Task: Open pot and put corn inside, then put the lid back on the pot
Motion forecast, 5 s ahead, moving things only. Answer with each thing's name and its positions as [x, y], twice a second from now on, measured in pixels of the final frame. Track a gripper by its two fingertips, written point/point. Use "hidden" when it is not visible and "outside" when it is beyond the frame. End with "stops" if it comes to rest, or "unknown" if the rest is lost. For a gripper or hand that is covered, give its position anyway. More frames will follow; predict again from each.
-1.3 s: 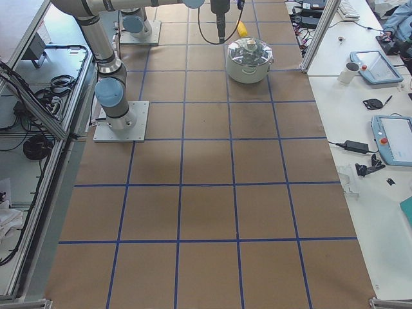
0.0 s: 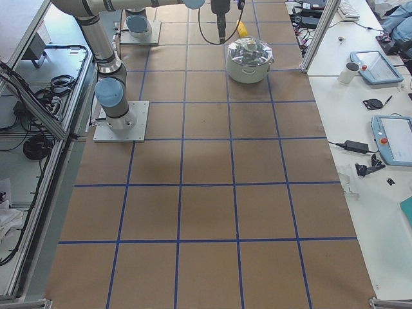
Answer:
robot's left gripper: outside outside/[228, 4] [244, 11]/[232, 14] [248, 20]/[236, 23] [248, 27]/[236, 30] [247, 30]/[235, 31] [246, 32]/[234, 33] [243, 30]/[237, 31] [245, 19]/[239, 21] [244, 9]/[240, 10] [244, 9]/[240, 11]
robot's right gripper: [222, 33]/[223, 44] [223, 33]/[224, 44] [230, 32]/[230, 43] [233, 32]/[234, 44] [250, 29]/[251, 41] [257, 30]/[256, 42] [252, 37]/[253, 48] [251, 40]/[252, 51] [251, 41]/[253, 51] [253, 41]/[254, 50] [252, 44]/[253, 50]

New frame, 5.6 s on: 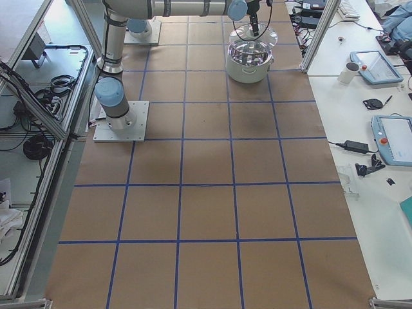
glass pot lid: [254, 39] [241, 38] [228, 37] [228, 39] [227, 40] [227, 40] [227, 39] [227, 39] [233, 41] [242, 45] [250, 48]
yellow corn cob: hidden hidden [253, 24] [253, 37] [252, 50] [251, 55] [249, 60] stops
robot's left gripper: [245, 9]/[240, 11] [250, 14]/[245, 17] [253, 23]/[248, 26] [254, 38]/[249, 41] [254, 50]/[248, 52] [256, 47]/[245, 53] [254, 31]/[242, 38] [250, 6]/[240, 13] outside outside outside
robot's right gripper: [255, 32]/[257, 38] [247, 27]/[249, 34] [233, 27]/[233, 34] [231, 27]/[231, 34] [231, 28]/[231, 35] [230, 29]/[231, 35] [231, 28]/[231, 35] [231, 28]/[231, 35] [242, 30]/[243, 37] [251, 36]/[252, 42] [254, 39]/[253, 46]

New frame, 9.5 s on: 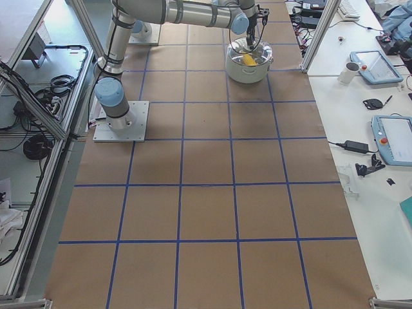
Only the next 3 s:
robot's right gripper: [253, 45]/[252, 51] [252, 46]/[251, 52] [253, 38]/[251, 49] [246, 27]/[244, 39] [230, 22]/[227, 34] [223, 19]/[220, 31] [222, 20]/[221, 32]

